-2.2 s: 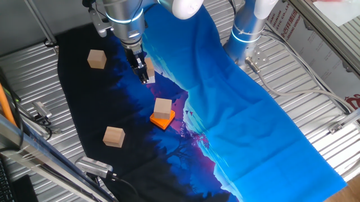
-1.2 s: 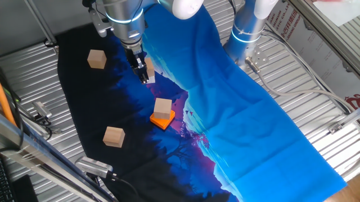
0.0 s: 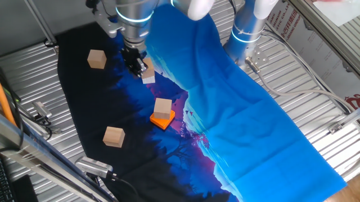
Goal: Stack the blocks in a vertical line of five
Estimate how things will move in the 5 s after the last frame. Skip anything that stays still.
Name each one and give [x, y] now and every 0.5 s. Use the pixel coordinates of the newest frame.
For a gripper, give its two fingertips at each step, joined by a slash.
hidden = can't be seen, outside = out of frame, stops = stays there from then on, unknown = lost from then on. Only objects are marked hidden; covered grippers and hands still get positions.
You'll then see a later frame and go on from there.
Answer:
wooden block: [147, 68] [147, 68] [147, 68] [147, 68] [147, 68] [147, 68] [147, 68] [147, 68] [146, 67] [145, 66] [134, 68]
gripper: [135, 76]/[129, 70] [127, 67]/[126, 66] [135, 70]/[130, 67] [140, 72]/[127, 62] [138, 71]/[127, 55] [136, 69]/[131, 53] [142, 72]/[137, 56] [142, 75]/[138, 59] [143, 75]/[139, 61] [141, 72]/[138, 63] [129, 73]/[126, 63]

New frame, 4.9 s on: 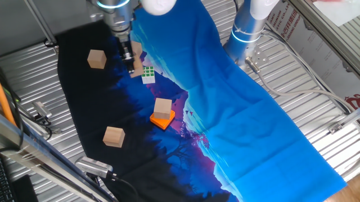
wooden block: [135, 67] [132, 75] [129, 81] [129, 81] [128, 81] [128, 81] [128, 81] [130, 84] [133, 89] [134, 89] [133, 94]
gripper: [131, 72]/[128, 62] [128, 81]/[125, 71] [125, 87]/[122, 76] [123, 87]/[120, 77] [123, 87]/[120, 77] [123, 87]/[120, 77] [123, 87]/[120, 77] [124, 88]/[121, 77] [129, 94]/[126, 84] stops

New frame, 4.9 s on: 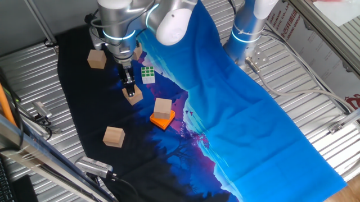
gripper: [130, 95]/[125, 82] [129, 90]/[123, 78] [127, 75]/[121, 65] [127, 67]/[120, 58] [127, 66]/[120, 57] [127, 66]/[120, 57] [127, 65]/[119, 57] [125, 63]/[121, 60] [126, 62]/[122, 61] [125, 63]/[122, 60] [125, 59]/[121, 53]

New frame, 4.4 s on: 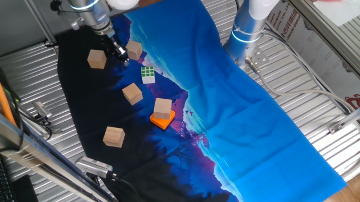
gripper: [126, 63]/[122, 60] [125, 62]/[122, 55] [120, 51]/[118, 45] [120, 52]/[118, 45] [126, 53]/[125, 44] [127, 53]/[125, 44] [130, 52]/[123, 45] [133, 49]/[122, 46] [137, 47]/[122, 48] [139, 46]/[119, 48] [139, 46]/[118, 46]

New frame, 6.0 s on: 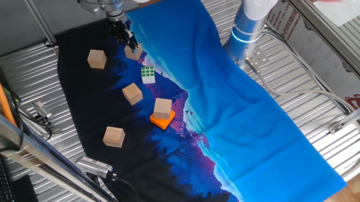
wooden block: [133, 50] [134, 50] [133, 50] [133, 50] [133, 50] [132, 50] [131, 50] [129, 48] [126, 50] [120, 55] [117, 65]
gripper: [134, 52]/[121, 45] [135, 52]/[123, 45] [135, 50]/[121, 44] [137, 50]/[120, 44] [138, 52]/[120, 43] [136, 52]/[122, 45] [134, 52]/[124, 47] [132, 51]/[124, 45] [124, 52]/[116, 45] [119, 58]/[112, 50] [115, 70]/[109, 61]

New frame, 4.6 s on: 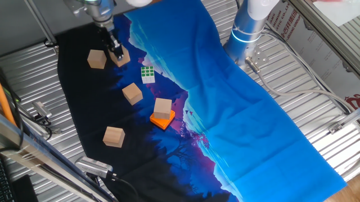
wooden block: [119, 56] [117, 67] [115, 75] [119, 82] [122, 83] [123, 84] stops
gripper: [119, 60]/[112, 52] [114, 72]/[108, 63] [113, 79]/[108, 69] [116, 86]/[112, 75] [120, 87]/[117, 76] [120, 88]/[117, 78] stops

